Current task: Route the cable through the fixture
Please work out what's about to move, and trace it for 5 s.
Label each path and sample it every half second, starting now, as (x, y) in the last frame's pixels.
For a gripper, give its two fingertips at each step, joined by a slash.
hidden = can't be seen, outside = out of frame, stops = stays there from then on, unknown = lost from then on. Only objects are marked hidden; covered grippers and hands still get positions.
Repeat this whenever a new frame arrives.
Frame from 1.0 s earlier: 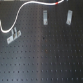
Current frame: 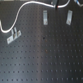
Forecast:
robot gripper: (75, 2)/(77, 2) (74, 10)/(75, 10) (68, 15)/(70, 14) (68, 13)/(70, 13) (67, 12)/(69, 11) (67, 11)/(69, 10) (67, 8)/(69, 7) (67, 8)/(68, 8) (67, 8)/(68, 8) (67, 9)/(68, 8) (67, 10)/(68, 10)

